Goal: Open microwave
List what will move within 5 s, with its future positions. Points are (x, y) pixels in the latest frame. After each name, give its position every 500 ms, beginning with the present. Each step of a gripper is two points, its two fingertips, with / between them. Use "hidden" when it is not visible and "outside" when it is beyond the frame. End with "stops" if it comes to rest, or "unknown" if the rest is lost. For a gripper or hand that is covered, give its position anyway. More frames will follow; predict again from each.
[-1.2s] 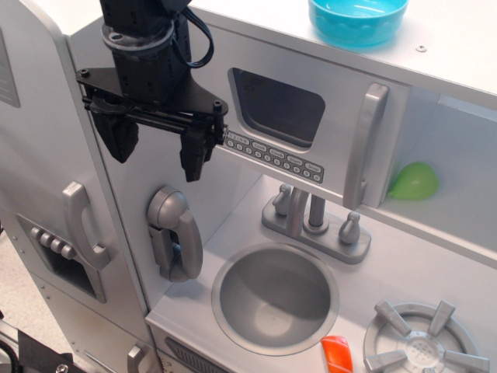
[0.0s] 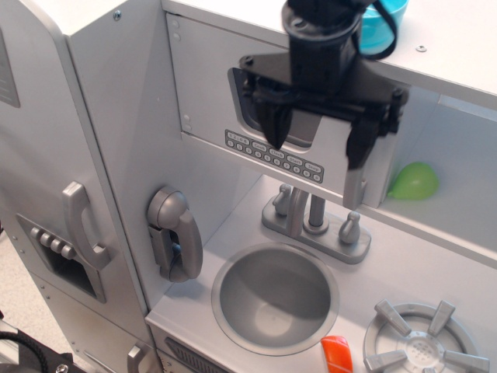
white microwave door: (283, 111) (283, 111) (283, 111) (283, 111) (278, 123) (271, 129) (264, 136) (258, 141) (258, 141) (217, 155) (149, 179)
black robot gripper: (277, 148)/(354, 169) (303, 129)/(377, 147) (315, 141)/(384, 161) (340, 155)/(371, 165) (323, 176)/(348, 185) (348, 198)/(397, 217) (372, 219)/(446, 248) (393, 227)/(485, 260) (383, 181)/(466, 204) (302, 183)/(375, 207) (191, 211)/(255, 241)

